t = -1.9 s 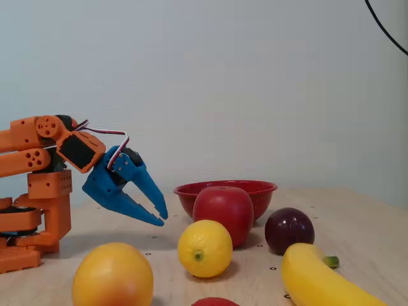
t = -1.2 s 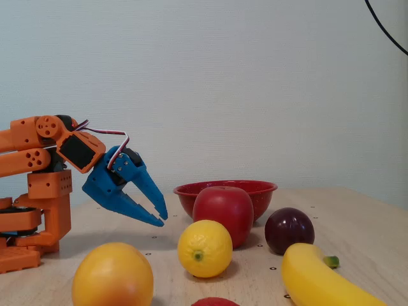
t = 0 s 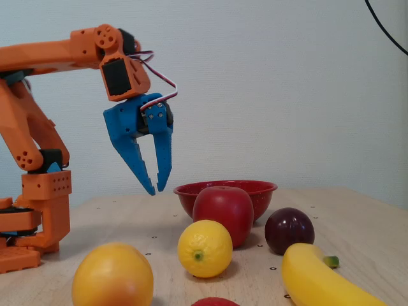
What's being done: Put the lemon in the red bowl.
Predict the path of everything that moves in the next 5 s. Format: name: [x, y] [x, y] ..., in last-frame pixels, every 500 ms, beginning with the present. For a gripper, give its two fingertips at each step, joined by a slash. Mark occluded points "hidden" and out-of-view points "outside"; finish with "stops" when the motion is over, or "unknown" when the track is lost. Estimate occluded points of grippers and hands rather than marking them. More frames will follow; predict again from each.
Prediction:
blue gripper: [154, 194]/[160, 191] [163, 193]/[171, 190] [156, 204]/[220, 183] [154, 221]/[256, 185] [152, 247]/[266, 205] [159, 274]/[275, 233] [164, 276]/[279, 237] [167, 278]/[281, 240] [168, 278]/[279, 244] [171, 277]/[278, 244] [173, 276]/[272, 250]

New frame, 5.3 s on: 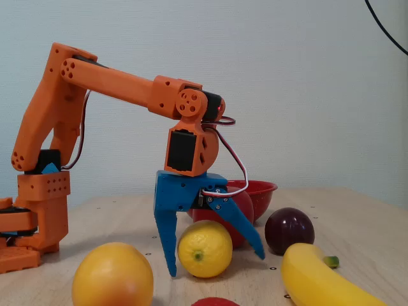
yellow lemon: [205, 249] [208, 249] [199, 214] [215, 150] [215, 122] [218, 151] [227, 182] [237, 200] [240, 201] [243, 201] [246, 201]
blue gripper: [173, 276]/[263, 258] [180, 270]/[244, 264] [168, 230]/[233, 232] [193, 170]/[250, 157] [203, 143]/[243, 122] [209, 169]/[240, 148] [215, 191]/[243, 174] [210, 179]/[229, 169] [195, 197]/[209, 187] [179, 214]/[188, 206] [172, 219]/[176, 211]

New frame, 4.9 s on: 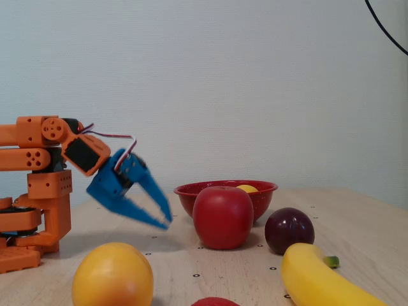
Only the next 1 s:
blue gripper: [166, 228]/[171, 221] [169, 218]/[172, 211] [163, 224]/[167, 218]

